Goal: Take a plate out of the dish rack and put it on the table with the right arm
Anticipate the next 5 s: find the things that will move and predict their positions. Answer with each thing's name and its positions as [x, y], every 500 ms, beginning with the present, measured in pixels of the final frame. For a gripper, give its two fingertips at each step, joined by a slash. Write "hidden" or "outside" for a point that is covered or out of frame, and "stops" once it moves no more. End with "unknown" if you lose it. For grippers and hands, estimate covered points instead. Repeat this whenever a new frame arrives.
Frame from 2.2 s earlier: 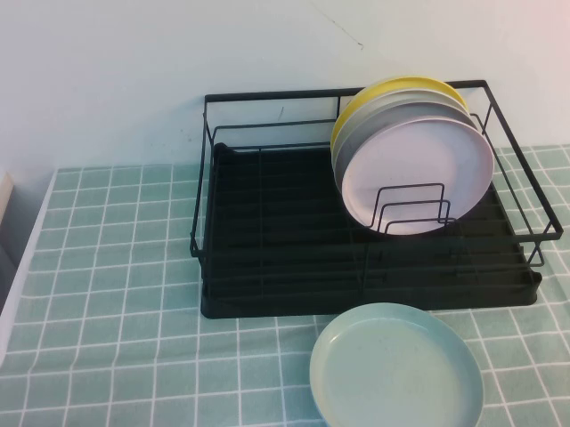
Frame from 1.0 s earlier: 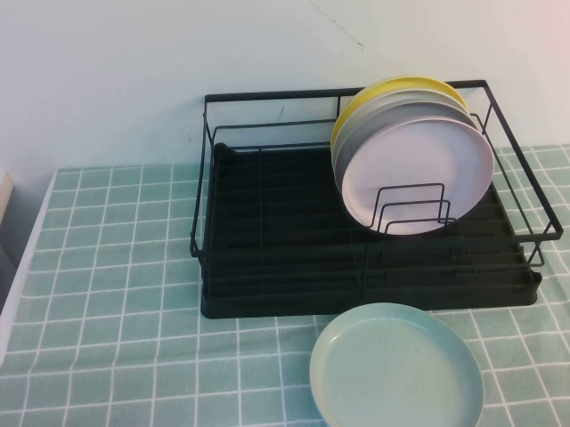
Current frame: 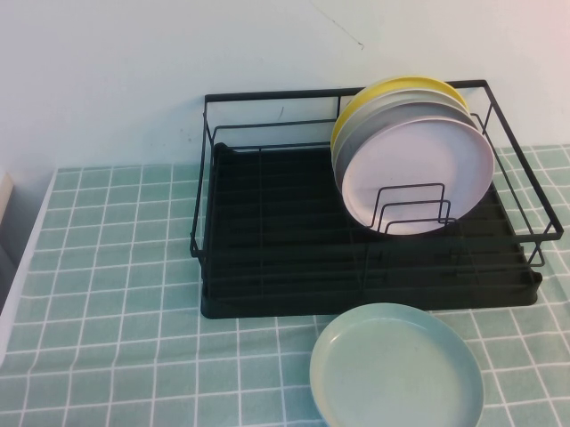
pink plate: [418, 176] [418, 176] [418, 176] [418, 176] [418, 176] [418, 176] [420, 175] [443, 118] [468, 181] [494, 273] [460, 331]
robot's right gripper: outside outside outside [498, 153]/[503, 143] [479, 149]/[493, 127] [467, 151]/[480, 131] [477, 138]/[478, 135] [501, 73]/[502, 71] outside outside [555, 377]/[556, 376]

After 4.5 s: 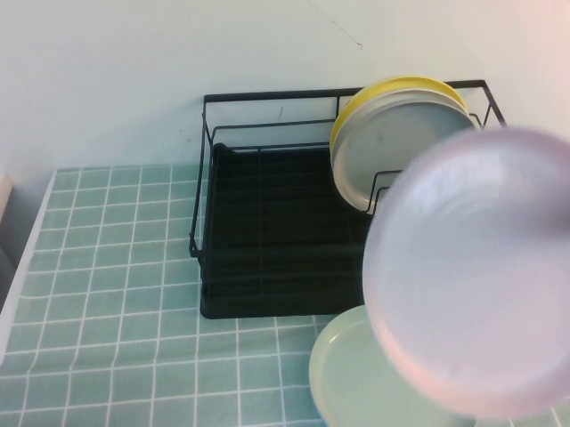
pink plate: [494, 273] [460, 331] [431, 365] [409, 360] [403, 365] [398, 371] stops
robot's right gripper: outside [555, 377]/[556, 376] [518, 372]/[519, 372] [492, 357]/[493, 357] [480, 358]/[486, 357] [451, 341]/[477, 337] [457, 305]/[458, 305] outside outside outside outside

